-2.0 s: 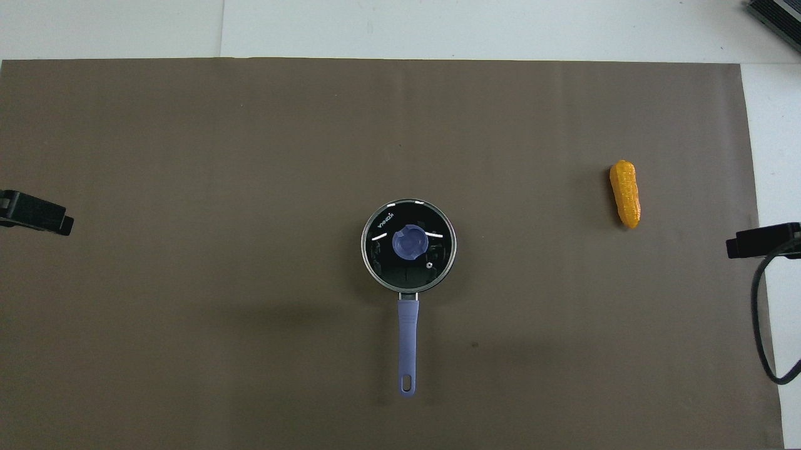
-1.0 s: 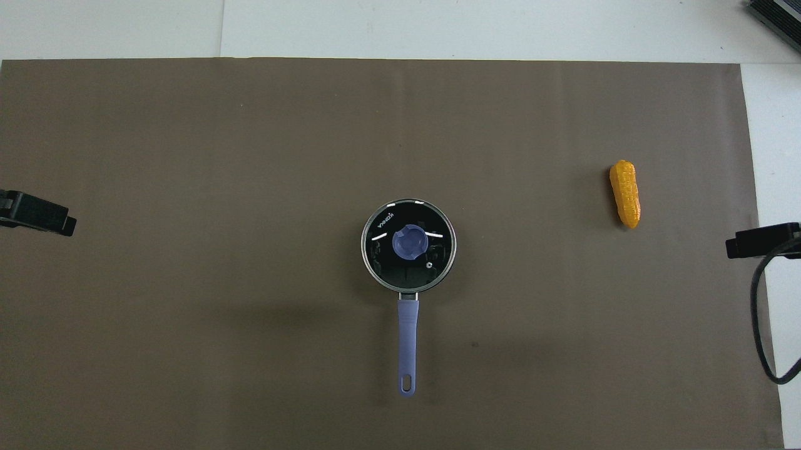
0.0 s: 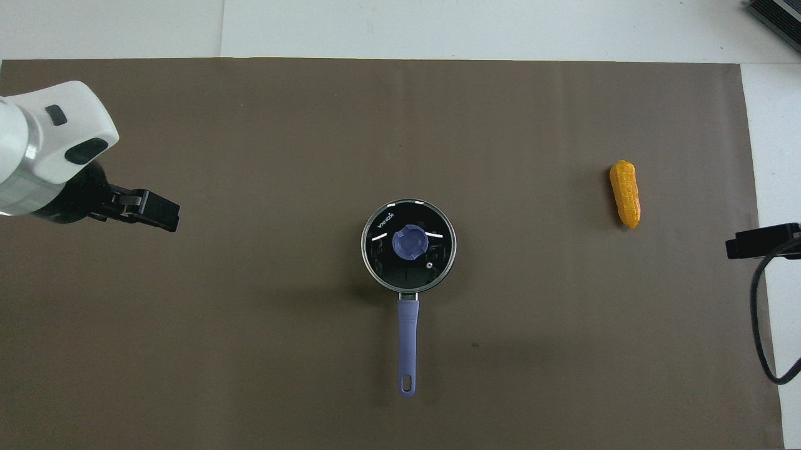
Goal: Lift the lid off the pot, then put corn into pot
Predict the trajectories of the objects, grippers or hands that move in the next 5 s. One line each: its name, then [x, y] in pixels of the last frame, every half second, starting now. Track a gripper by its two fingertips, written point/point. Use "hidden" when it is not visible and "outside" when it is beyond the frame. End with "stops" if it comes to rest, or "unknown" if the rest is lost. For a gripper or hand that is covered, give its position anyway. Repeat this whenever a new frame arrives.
yellow corn cob: [625, 194] [625, 194] [625, 194] [625, 194] [625, 194] [625, 194] [625, 194] [630, 191] [658, 188] [693, 198] [716, 212]
robot's left gripper: [171, 222]/[106, 213] [237, 217]/[176, 210] [313, 208]/[256, 207] [377, 212]/[324, 217] [418, 220]/[367, 226] [427, 227]/[377, 231] [429, 229]/[378, 233] [435, 234]/[385, 238] [430, 238]/[384, 241] [432, 232]/[388, 236] [427, 233]/[392, 236]
robot's right gripper: outside/[733, 249] outside/[734, 249] [797, 230]/[725, 232] [714, 177]/[656, 178] [663, 166]/[617, 167] [648, 182]/[606, 181] [645, 183]/[605, 182] [633, 180]/[615, 180] [657, 171]/[637, 172] [690, 179]/[668, 181] [719, 197]/[694, 199]

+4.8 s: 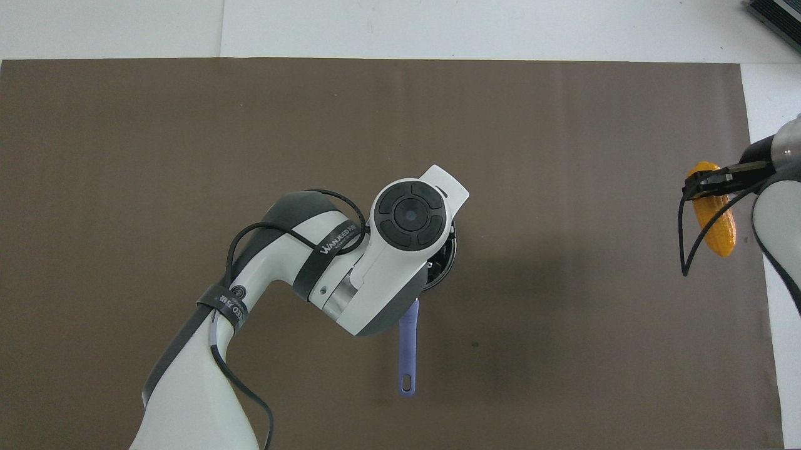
glass lid with blue knob: [408, 245] [408, 245] [408, 245] [396, 237] [334, 214] [250, 193] [157, 185] [116, 221] [122, 245] [130, 263] [131, 270]
yellow corn cob: [713, 209] [720, 215] [721, 215] [715, 215] [669, 220] [568, 232] [449, 243] [408, 249] stops
robot's left gripper: [430, 233]/[389, 236] [427, 233]/[393, 236] [427, 233]/[393, 236] [421, 224]/[385, 228] [344, 193]/[305, 199] [262, 168]/[223, 174] [169, 167]/[130, 169] [122, 205]/[85, 206] [129, 233]/[95, 233] [138, 254]/[106, 253] [140, 261]/[97, 260]
robot's right gripper: [709, 190]/[685, 193] [718, 198]/[693, 201] [717, 197]/[692, 199] [715, 197]/[690, 200] [676, 199]/[650, 203] [555, 216]/[530, 217] [458, 228]/[436, 227] [420, 234]/[399, 233] stops

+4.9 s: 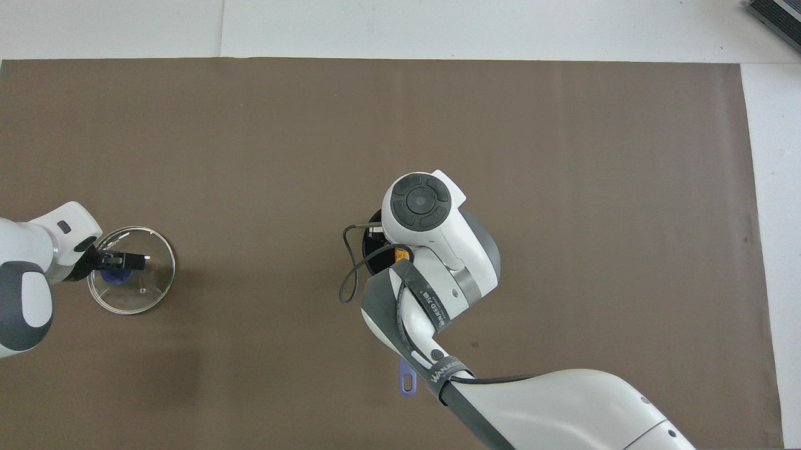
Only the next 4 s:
robot's left gripper: [139, 261]/[99, 260] [134, 248]/[87, 246] [118, 224]/[66, 220] [147, 214]/[90, 210] [134, 212]/[72, 207] [112, 219]/[46, 215] [111, 222]/[45, 217] [100, 230]/[32, 225] [94, 228]/[23, 223]
robot's right gripper: [416, 236]/[396, 236] [422, 233]/[388, 232] [452, 220]/[400, 217] [530, 221]/[470, 218] [650, 220]/[584, 220] [721, 228]/[652, 227] [762, 237]/[689, 233] [796, 234]/[723, 233] [795, 231]/[722, 233]

